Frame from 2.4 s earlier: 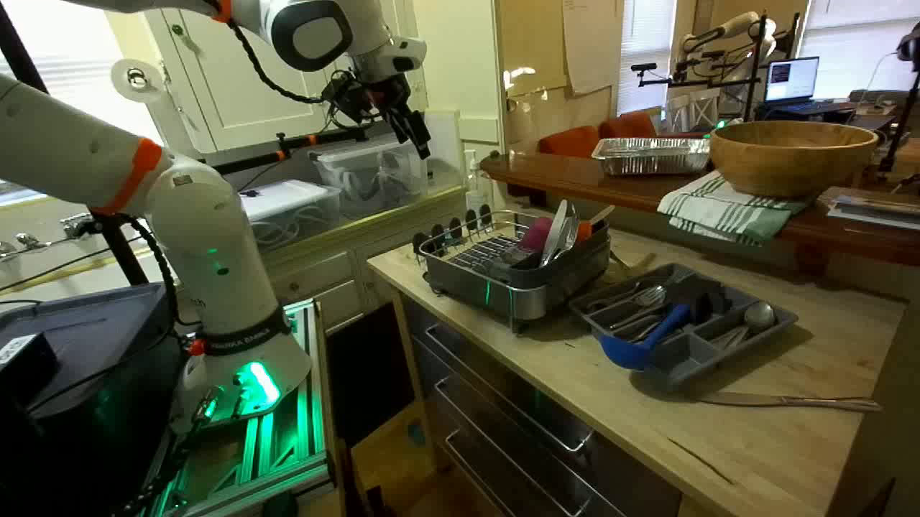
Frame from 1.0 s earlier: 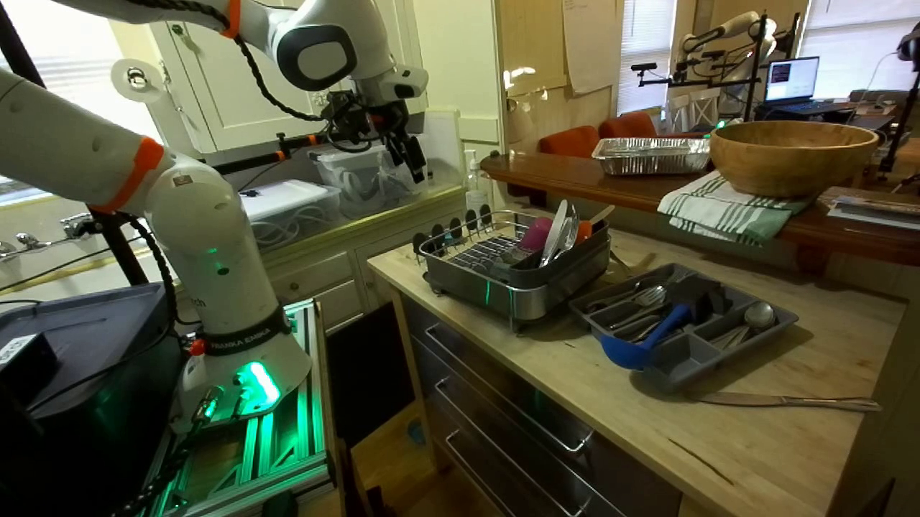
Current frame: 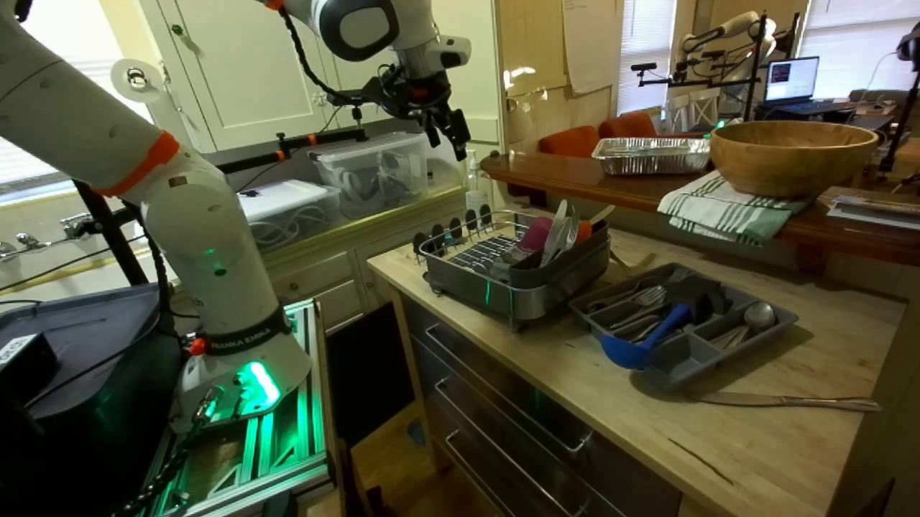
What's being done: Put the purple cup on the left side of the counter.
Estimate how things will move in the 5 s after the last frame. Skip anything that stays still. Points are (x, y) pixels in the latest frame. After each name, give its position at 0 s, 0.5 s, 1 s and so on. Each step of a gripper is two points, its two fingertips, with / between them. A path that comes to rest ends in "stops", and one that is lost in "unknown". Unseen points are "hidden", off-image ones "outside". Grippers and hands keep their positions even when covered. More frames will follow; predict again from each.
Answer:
gripper: (462, 160)/(438, 148) (491, 155)/(465, 143) (494, 156)/(467, 143) (524, 161)/(497, 147) (531, 189)/(505, 172) (534, 190)/(508, 172) (548, 199)/(521, 177) (535, 215)/(512, 189) (537, 215)/(517, 189) (536, 209)/(515, 184) (531, 196)/(509, 172)

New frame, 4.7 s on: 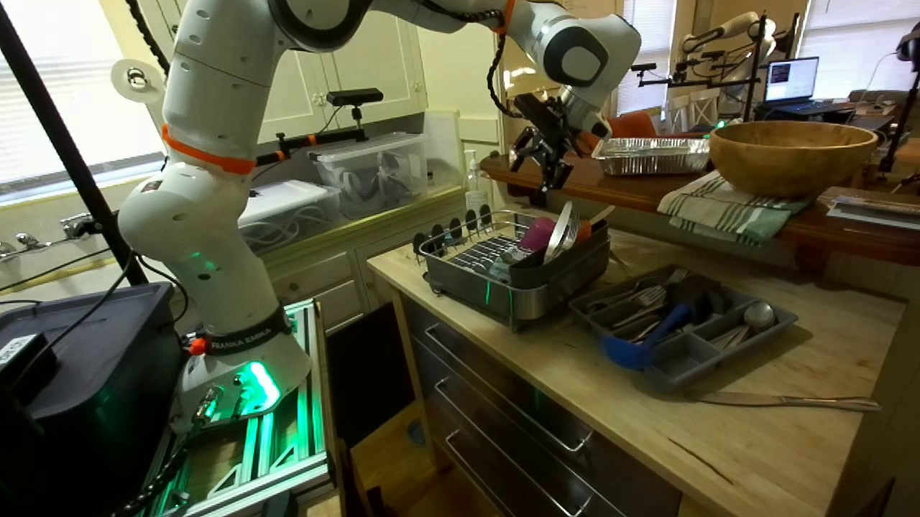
gripper: (535, 199)/(514, 175) (542, 205)/(519, 184) (548, 212)/(525, 191) (556, 218)/(535, 198) (558, 220)/(539, 200) (544, 216)/(524, 199) (547, 223)/(528, 207) (549, 232)/(531, 216) (544, 242)/(530, 228) (536, 233)/(533, 229) (526, 198)/(526, 197)

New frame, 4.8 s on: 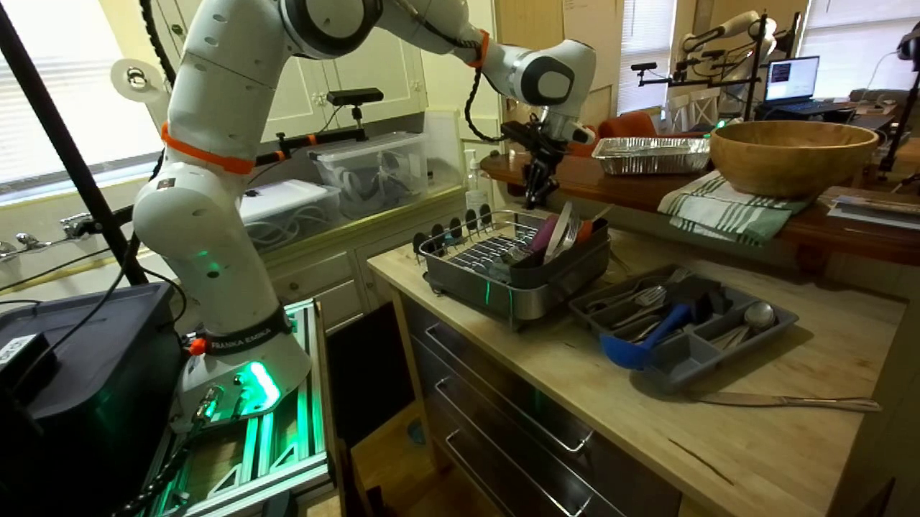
gripper: (529, 210)/(529, 210) (530, 197)/(524, 192) (561, 224)/(543, 211) (568, 227)/(547, 213) (559, 222)/(538, 208) (566, 227)/(544, 214) (567, 229)/(545, 215) (550, 238)/(529, 223) (548, 242)/(530, 229) (548, 242)/(536, 233) (531, 221)/(531, 221)

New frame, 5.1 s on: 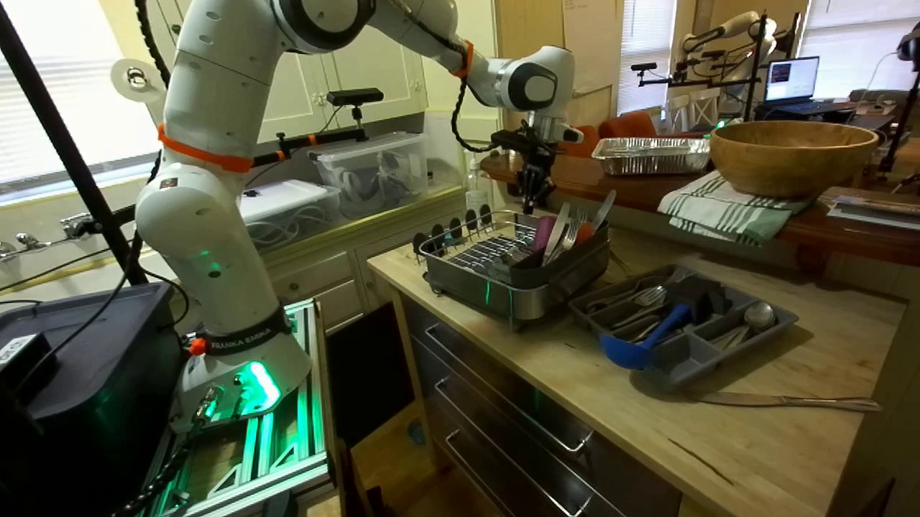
purple cup: (545, 236) (548, 238) (548, 238) (548, 238) (548, 238) (548, 238) (548, 238) (548, 238) (548, 238) (547, 228) (546, 210)
gripper: (528, 215)/(528, 215) (527, 213)/(522, 211) (557, 213)/(539, 209) (565, 213)/(540, 207) (566, 218)/(540, 211) (565, 218)/(539, 211) (567, 221)/(540, 214) (567, 224)/(538, 216) (562, 232)/(532, 224) (566, 239)/(543, 233) (564, 224)/(542, 219)

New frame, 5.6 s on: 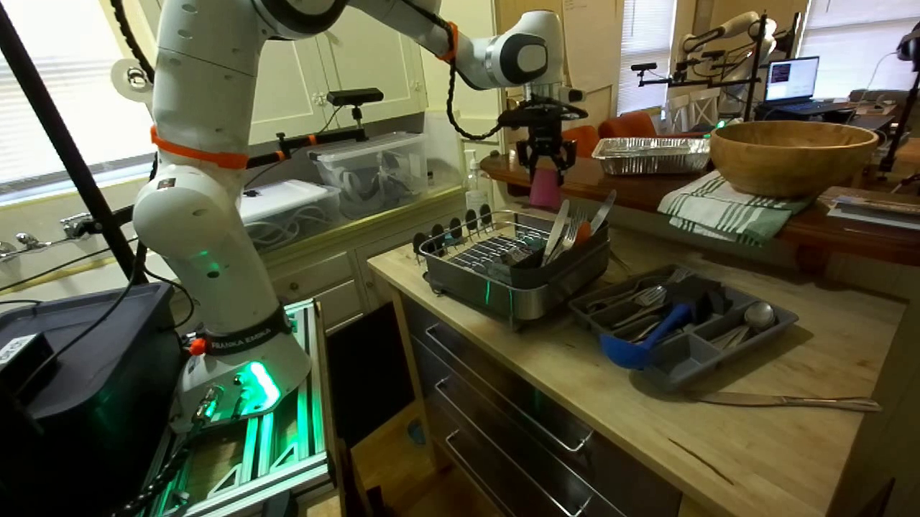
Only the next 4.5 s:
purple cup: (545, 188) (543, 185) (542, 183) (553, 173) (549, 174) (525, 190) (521, 197) (523, 200) (525, 208) (509, 222)
gripper: (560, 185)/(535, 184) (556, 189)/(531, 188) (555, 179)/(530, 182) (568, 167)/(545, 173) (562, 167)/(540, 171) (534, 193)/(513, 193) (530, 196)/(511, 196) (532, 200)/(514, 200) stops

